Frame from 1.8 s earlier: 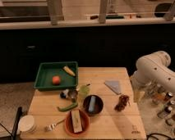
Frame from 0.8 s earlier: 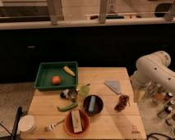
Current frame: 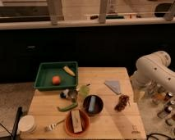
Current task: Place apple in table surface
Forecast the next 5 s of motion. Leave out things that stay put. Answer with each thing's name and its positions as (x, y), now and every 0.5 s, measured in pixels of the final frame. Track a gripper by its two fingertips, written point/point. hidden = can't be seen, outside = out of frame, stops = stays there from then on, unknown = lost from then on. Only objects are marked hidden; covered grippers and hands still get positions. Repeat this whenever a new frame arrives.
robot's right gripper: (136, 102)/(131, 82) (136, 102)/(131, 82) (136, 102)/(131, 82) (136, 102)/(131, 82) (136, 102)/(131, 82) (130, 103)/(124, 83) (122, 102)/(115, 82) (113, 99)/(106, 80) (107, 95)/(99, 77) (102, 93)/(94, 75) (96, 90)/(89, 73)

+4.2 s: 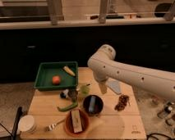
robot's right gripper: (105, 94)/(97, 76) (100, 92)/(93, 74) (95, 90)/(88, 72) (89, 88)/(83, 71) (84, 87)/(78, 70) (80, 86)/(75, 69) (77, 86)/(71, 69) (74, 86)/(70, 69) (72, 86)/(68, 69) (70, 86)/(66, 69) (68, 86)/(65, 70)

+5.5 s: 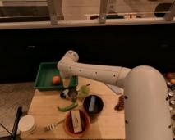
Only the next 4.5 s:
robot's right gripper: (66, 87)/(63, 71) (66, 86)/(62, 70) (66, 84)/(59, 69) (66, 82)/(56, 69) (65, 83)/(54, 71) (63, 84)/(51, 73) (64, 85)/(52, 75) (63, 85)/(54, 77) (60, 83)/(57, 81) (59, 82)/(58, 81)

